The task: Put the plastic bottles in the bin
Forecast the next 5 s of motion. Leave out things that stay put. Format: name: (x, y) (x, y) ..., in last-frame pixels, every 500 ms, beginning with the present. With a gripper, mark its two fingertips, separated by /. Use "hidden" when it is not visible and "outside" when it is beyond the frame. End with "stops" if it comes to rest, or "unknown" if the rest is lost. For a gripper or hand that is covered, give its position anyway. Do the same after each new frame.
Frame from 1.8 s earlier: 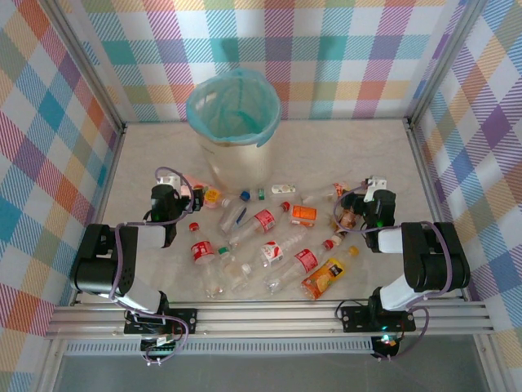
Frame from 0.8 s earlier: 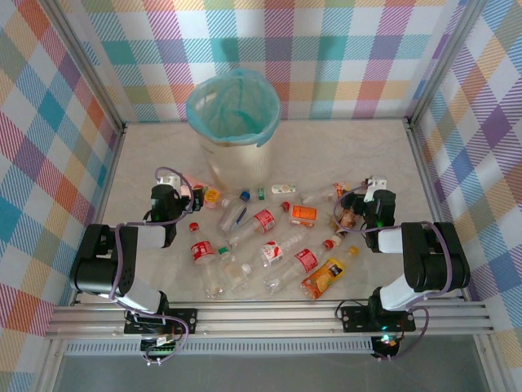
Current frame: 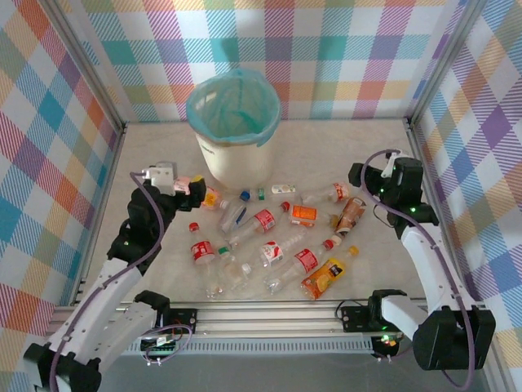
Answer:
orange-label bottle with yellow cap: (328, 274) (328, 274) (328, 274) (328, 274) (328, 274) (328, 274) (333, 237) (311, 172) (273, 115) (254, 114) (235, 113)
robot's left gripper: (168, 175)/(198, 177) (247, 198)/(266, 223) (288, 233)/(296, 264) (307, 237)/(314, 268) (308, 235)/(316, 267) (308, 232)/(316, 264) (299, 195)/(316, 227) (243, 120)/(275, 134) (189, 96)/(219, 93) (191, 100)/(215, 92) (193, 114)/(217, 106)
robot's right gripper: (356, 168)/(381, 176) (348, 215)/(366, 224) (348, 238)/(363, 250) (349, 242)/(363, 253) (345, 247)/(356, 258) (347, 247)/(352, 252) (354, 205)/(359, 209) (331, 137)/(337, 139) (284, 60)/(290, 61) (256, 47)/(262, 47) (230, 78)/(238, 74)

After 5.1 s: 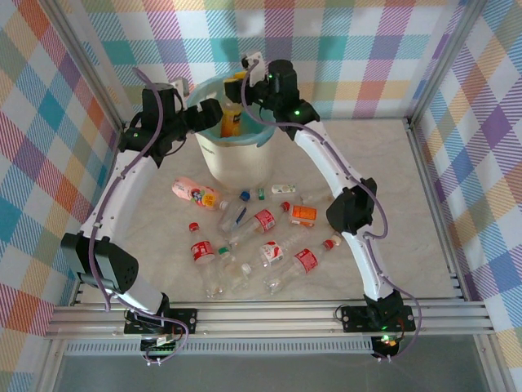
orange-label bottle with yellow cap: (232, 113) hidden hidden (229, 149) (229, 149) (229, 149) (229, 149) (229, 149) hidden hidden hidden
clear cola bottle with red cap: (204, 261) (204, 261) (204, 261) (204, 261) (204, 261) (205, 261) (205, 261) (202, 256) (185, 206) (168, 156) (194, 138)
robot's left gripper: (193, 116)/(216, 108) (187, 116)/(211, 107) (161, 177)/(187, 168) (169, 238)/(192, 228) (180, 239)/(198, 231) (183, 234)/(199, 227) (189, 232)/(198, 228) (186, 225)/(193, 222) (150, 183)/(158, 180) (135, 109)/(144, 106) (145, 33)/(154, 31)
robot's right gripper: (226, 82)/(235, 76) (222, 83)/(235, 75) (219, 115)/(234, 103) (233, 241)/(242, 230) (223, 269)/(231, 256) (218, 272)/(225, 260) (215, 272)/(223, 260) (213, 270)/(222, 258) (189, 238)/(199, 222) (199, 156)/(213, 142) (220, 110)/(236, 99)

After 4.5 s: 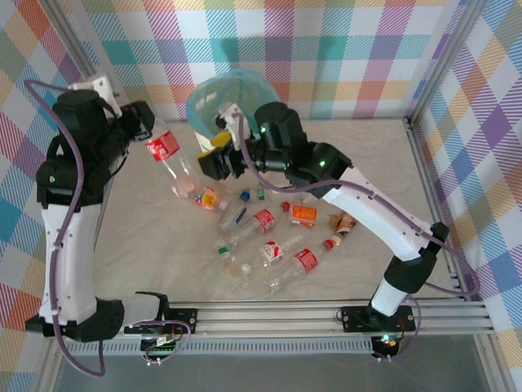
clear cola bottle with red cap: (168, 156) (194, 138) (219, 119) (240, 107) (239, 117) (239, 128) (239, 136) stops
clear cola bottle with red cap: (298, 267) (298, 267) (298, 267) (298, 267) (298, 267) (298, 267) (298, 267) (298, 267) (298, 267) (302, 270) (301, 253)
robot's left gripper: (135, 110)/(144, 107) (145, 34)/(154, 32) (214, 40)/(222, 40) (235, 80)/(242, 80) (231, 79)/(246, 80) (226, 61)/(243, 64) (239, 121)/(261, 136) (238, 172)/(258, 190) (227, 184)/(249, 203) (224, 182)/(247, 201) (226, 174)/(250, 190)
robot's right gripper: (198, 158)/(212, 143) (220, 110)/(236, 99) (238, 106)/(255, 97) (246, 131)/(261, 122) (248, 126)/(264, 117) (257, 127)/(272, 117) (289, 188)/(304, 186) (297, 251)/(316, 258) (288, 267)/(308, 283) (286, 271)/(301, 285) (289, 261)/(302, 271)

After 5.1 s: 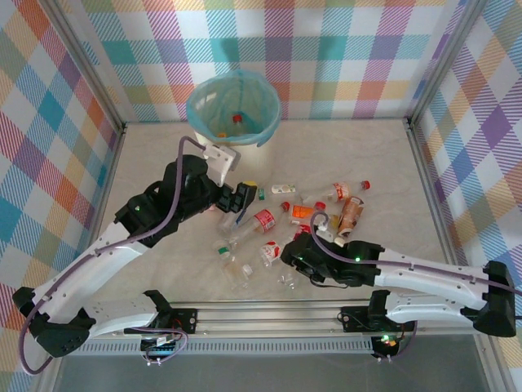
clear cola bottle with red cap: (300, 248) (268, 224) (263, 219) (258, 215) (250, 211) (227, 198) (222, 128) (228, 76) (236, 94) (245, 114) (249, 125)
robot's left gripper: (227, 168)/(253, 184) (252, 157)/(274, 166) (249, 165)/(270, 170) (244, 173)/(256, 175) (235, 171)/(243, 172) (204, 161)/(213, 161) (179, 97)/(190, 97) (205, 36)/(217, 36) (217, 55)/(226, 54) (237, 83)/(244, 83) (233, 88)/(251, 87)
robot's right gripper: (286, 255)/(300, 263) (263, 238)/(277, 228) (259, 237)/(271, 224) (255, 232)/(267, 220) (250, 235)/(266, 219) (230, 223)/(251, 197) (220, 154)/(250, 129) (231, 93)/(264, 79) (245, 99)/(276, 88) (249, 118)/(279, 108) (249, 119)/(279, 109)

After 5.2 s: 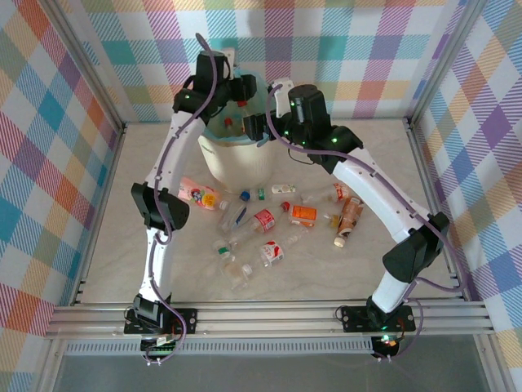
clear white-capped bottle with red and white label: (277, 249) (277, 249) (277, 249) (277, 249) (277, 249) (277, 249) (277, 249) (277, 249) (276, 247) (273, 235) (262, 216)
robot's left gripper: (232, 82)/(250, 82) (191, 67)/(215, 68) (175, 136)/(198, 140) (171, 194)/(192, 194) (174, 228)/(193, 222) (175, 230)/(194, 222) (176, 229)/(195, 221) (176, 229)/(195, 221) (177, 220)/(196, 213) (182, 192)/(204, 190) (212, 175)/(228, 189)
robot's right gripper: (248, 119)/(277, 109) (255, 133)/(280, 121) (252, 200)/(268, 178) (258, 234)/(270, 211) (256, 245)/(269, 225) (260, 261)/(269, 237) (279, 268)/(272, 239) (282, 265)/(275, 243) (281, 260)/(278, 245) (275, 246)/(276, 230) (257, 228)/(258, 214)

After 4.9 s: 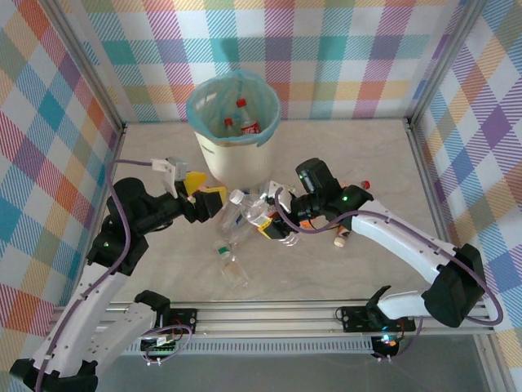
clear white-capped bottle with red and white label: (264, 218) (258, 210) (256, 207) (252, 155) (246, 99) (245, 105) (245, 123) (243, 128) stops
robot's left gripper: (207, 176)/(225, 189) (237, 176)/(245, 193) (243, 180)/(247, 188) (229, 132)/(236, 139) (217, 47)/(230, 48) (237, 81)/(247, 84) (242, 111)/(250, 112) (232, 102)/(252, 103) (210, 72)/(233, 75) (187, 132)/(209, 142) (171, 188)/(196, 202)
robot's right gripper: (260, 229)/(262, 215) (250, 219)/(250, 203) (251, 223)/(250, 205) (246, 193)/(254, 159) (256, 150)/(279, 115) (263, 157)/(286, 123) (263, 163)/(285, 129) (263, 163)/(285, 131) (257, 162)/(278, 130) (256, 173)/(274, 155) (235, 213)/(261, 216)

